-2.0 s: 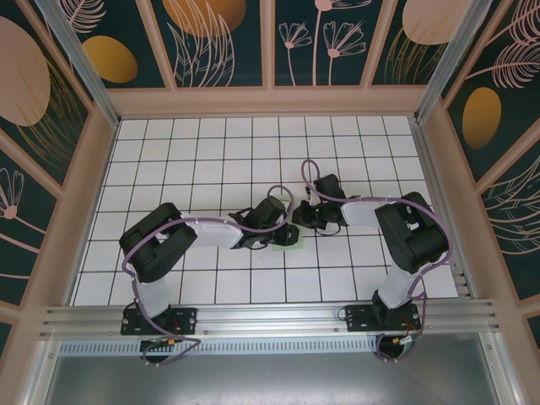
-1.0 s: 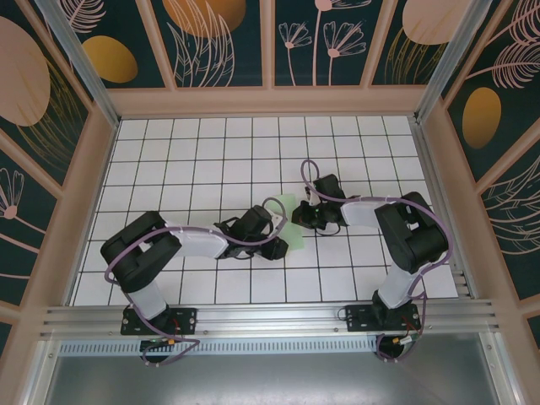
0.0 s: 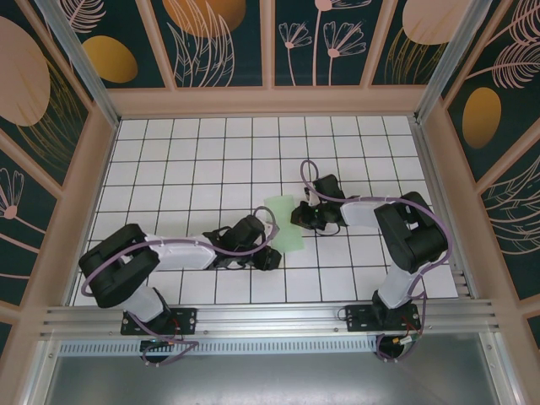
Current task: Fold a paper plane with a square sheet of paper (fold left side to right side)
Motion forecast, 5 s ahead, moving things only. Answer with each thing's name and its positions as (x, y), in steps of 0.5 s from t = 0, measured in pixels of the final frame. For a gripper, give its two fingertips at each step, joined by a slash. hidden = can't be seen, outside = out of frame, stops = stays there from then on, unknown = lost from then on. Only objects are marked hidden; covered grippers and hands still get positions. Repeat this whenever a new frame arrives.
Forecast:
light green paper sheet: (283, 224) (283, 224) (283, 224) (283, 224) (283, 222) (283, 221) (282, 220) (284, 215) (292, 178) (288, 161) (284, 166)
robot's left gripper: (272, 258)/(279, 260) (258, 230)/(275, 231) (266, 220)/(282, 219) (276, 223)/(280, 223) (275, 217)/(276, 216) (272, 219)/(274, 219) (272, 218)/(274, 218) (253, 213)/(275, 211) (249, 197)/(266, 196) (271, 192)/(276, 194) (275, 192)/(276, 193)
robot's right gripper: (292, 221)/(294, 222) (299, 198)/(311, 201) (311, 210)/(332, 214) (310, 215)/(329, 220) (301, 217)/(312, 224) (289, 221)/(298, 229) (283, 218)/(288, 222) (286, 215)/(286, 215) (304, 175)/(304, 175) (294, 170)/(294, 170) (294, 169)/(294, 169)

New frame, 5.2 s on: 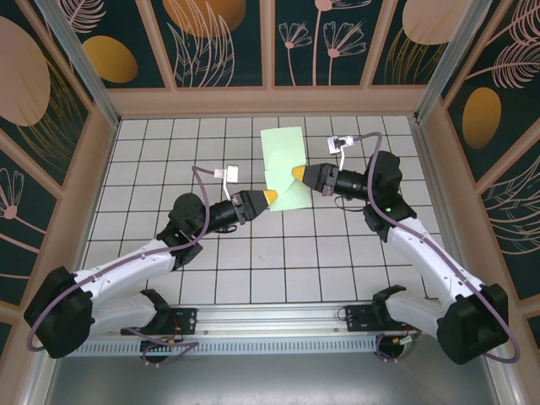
light green paper sheet: (285, 169) (278, 173) (258, 205) (260, 215) (265, 219) stops
robot's left gripper: (275, 194)/(276, 194) (274, 197)/(275, 197) (255, 223)/(256, 223) (268, 229)/(278, 233) (260, 211)/(280, 214) (224, 217)/(244, 210) (232, 215)/(249, 207) (236, 220)/(252, 214) (244, 223)/(257, 217) (248, 222)/(259, 218) (252, 219)/(261, 215)
robot's right gripper: (294, 171)/(294, 171) (326, 171)/(340, 176) (347, 191)/(368, 200) (349, 196)/(371, 206) (324, 204)/(339, 212) (277, 200)/(292, 206) (267, 196)/(281, 201) stops

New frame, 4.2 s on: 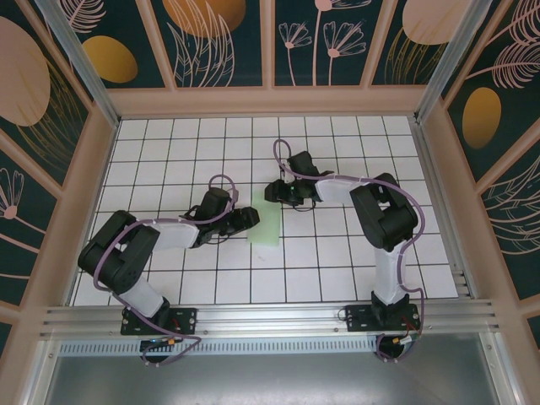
robot's left gripper: (246, 223)/(258, 218) (251, 222)/(260, 218) (254, 219)/(259, 216) (255, 218)/(256, 218) (262, 221)/(262, 221) (262, 222)/(262, 221) (262, 222)/(263, 222) (262, 222)/(262, 222) (251, 223)/(262, 216) (256, 203)/(262, 200) (268, 205)/(273, 203)
robot's right gripper: (267, 198)/(278, 200) (267, 198)/(278, 200) (266, 197)/(278, 199) (275, 197)/(290, 197) (274, 249)/(287, 237) (258, 255)/(269, 235) (255, 247)/(264, 230) (256, 236)/(258, 232) (259, 235)/(259, 234) stops

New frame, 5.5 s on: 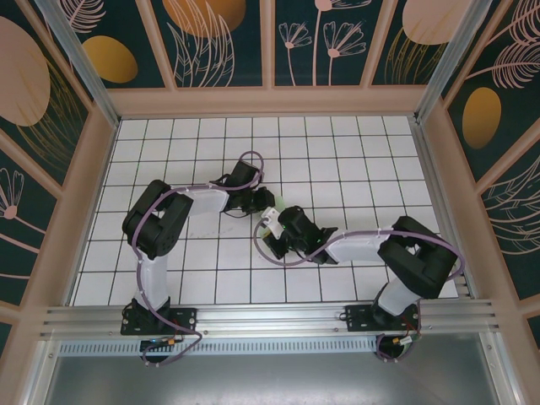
robot's left gripper: (269, 205)/(273, 204) (269, 205)/(273, 204) (270, 204)/(274, 203) (270, 204)/(273, 203) (271, 204)/(274, 203) (271, 204)/(274, 203) (271, 204)/(274, 204) (271, 204)/(275, 203) (264, 194)/(273, 192) (263, 213)/(267, 212) (270, 220)/(274, 219)
robot's right gripper: (266, 237)/(266, 236) (275, 227)/(275, 226) (279, 222)/(280, 222) stops

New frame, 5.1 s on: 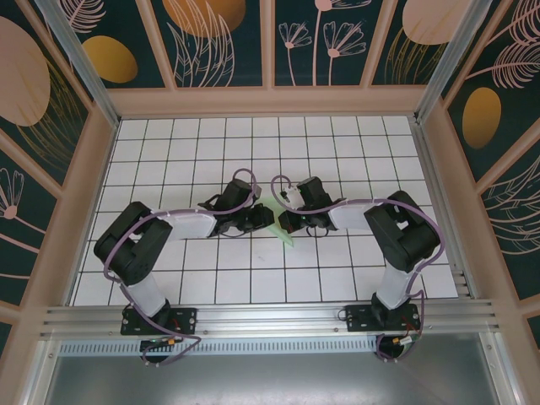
robot's left gripper: (270, 221)/(274, 220) (270, 224)/(274, 223) (270, 226)/(273, 225) (270, 226)/(273, 225) (269, 226)/(273, 225) (270, 226)/(273, 225) (269, 226)/(273, 225) (269, 226)/(273, 224) (266, 220)/(270, 219) (275, 228)/(278, 227) (275, 231)/(277, 230)
robot's right gripper: (280, 222)/(281, 222) (280, 222)/(280, 222) (281, 221)/(282, 221) (285, 212)/(290, 210) (276, 240)/(281, 239) (278, 239)/(283, 237) (278, 240)/(284, 239) (279, 240)/(284, 239) stops

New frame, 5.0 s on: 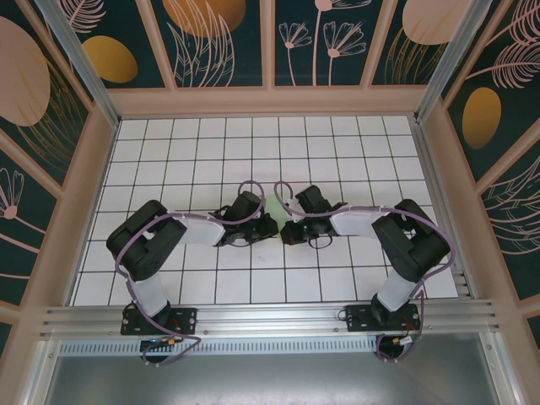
robot's left gripper: (275, 231)/(277, 230) (272, 229)/(275, 228) (259, 219)/(262, 218) (244, 209)/(247, 208) (267, 226)/(270, 225) stops

